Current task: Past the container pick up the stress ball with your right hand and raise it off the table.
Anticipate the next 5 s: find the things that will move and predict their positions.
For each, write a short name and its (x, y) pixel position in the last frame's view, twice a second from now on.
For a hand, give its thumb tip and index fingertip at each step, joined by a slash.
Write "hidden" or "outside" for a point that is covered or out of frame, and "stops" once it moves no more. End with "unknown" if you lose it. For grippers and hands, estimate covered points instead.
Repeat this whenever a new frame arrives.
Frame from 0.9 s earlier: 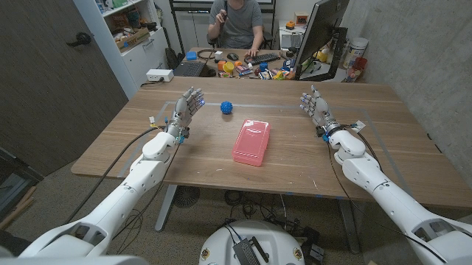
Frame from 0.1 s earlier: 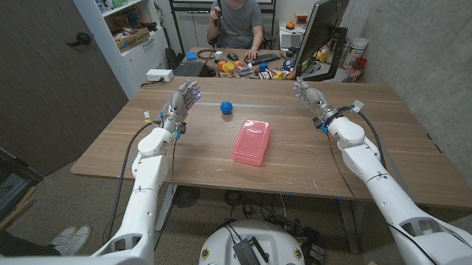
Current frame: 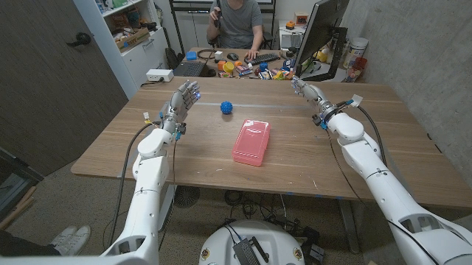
blue spiky stress ball: (226, 107) (226, 107) (226, 107) (226, 107) (226, 107) (226, 107) (226, 107) (226, 109) (226, 108) (228, 95) (232, 62)
left robot hand: (187, 82)/(196, 82) (183, 82)/(191, 82) (178, 82)/(187, 82) (176, 81)/(184, 82) (176, 81)/(183, 82) (175, 82)/(181, 82) (174, 82)/(181, 82) (176, 83)/(182, 84) (176, 84)/(183, 84) (177, 83)/(184, 84) (179, 82)/(187, 82)
right robot hand: (294, 83)/(294, 77) (269, 83)/(273, 74) (247, 86)/(251, 73) (232, 95)/(233, 75) (221, 103)/(221, 82) (215, 111)/(215, 91) (224, 113)/(225, 99) (228, 113)/(226, 101) (229, 111)/(227, 99) (232, 98)/(229, 86) (237, 67)/(234, 54)
human hand on the left: (216, 8)/(220, 10) (215, 7)/(219, 7) (212, 6)/(217, 6) (210, 7)/(214, 6) (207, 7)/(211, 6) (206, 7)/(209, 6) (205, 7)/(209, 6) (206, 7)/(210, 5) (207, 7)/(211, 6) (207, 8)/(212, 8) (208, 10)/(212, 12)
human hand on the right: (246, 56)/(249, 59) (246, 56)/(249, 59) (246, 56)/(249, 59) (247, 34)/(245, 40) (243, 9)/(240, 12) (237, 1)/(230, 1) (238, 5)/(230, 6) (243, 5)/(233, 9) (241, 14)/(235, 19) (245, 23)/(242, 28) (255, 30)/(254, 34)

